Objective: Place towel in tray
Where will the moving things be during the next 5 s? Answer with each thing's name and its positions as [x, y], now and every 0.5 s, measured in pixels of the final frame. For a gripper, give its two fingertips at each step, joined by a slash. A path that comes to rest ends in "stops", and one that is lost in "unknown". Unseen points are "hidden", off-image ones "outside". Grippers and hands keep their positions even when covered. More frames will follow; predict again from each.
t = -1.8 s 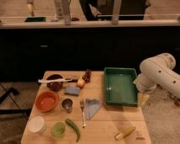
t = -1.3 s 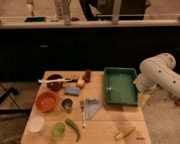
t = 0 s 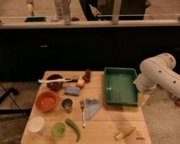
robot's right gripper: [139, 105]/[134, 85] [131, 107]/[125, 87] [116, 111]/[111, 89] [113, 113]/[106, 92] [111, 114]/[105, 92] [99, 117]/[93, 96] [94, 118]/[88, 98] [93, 117]/[88, 98] [93, 117]/[89, 99] [93, 118]/[88, 100] [91, 114]/[89, 105]

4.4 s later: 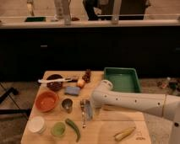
blue-grey folded towel: [92, 108] [91, 108] [91, 108] [90, 109] [91, 109] [94, 111] [99, 108] [105, 103] [111, 99] [111, 99] [113, 98]
robot's right gripper: [93, 118]/[89, 100] [92, 115]/[88, 103] [90, 109]/[90, 108] [90, 109]/[90, 108] [91, 108]/[91, 107] [94, 104]/[94, 103] [98, 99]/[98, 98] [106, 94]/[106, 92] [112, 91]/[112, 89] [112, 91]/[112, 89] [116, 90]/[116, 88]

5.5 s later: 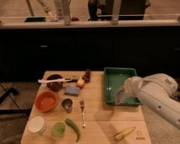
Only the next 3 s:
blue-grey folded towel: [123, 95] [124, 87] [128, 85] [126, 88] stops
robot's right gripper: [125, 85]/[125, 84] [127, 76]/[127, 75] [129, 77]/[129, 76] [127, 80]/[128, 78] [127, 80]/[128, 79] [128, 80]/[128, 79] [126, 84]/[129, 75]

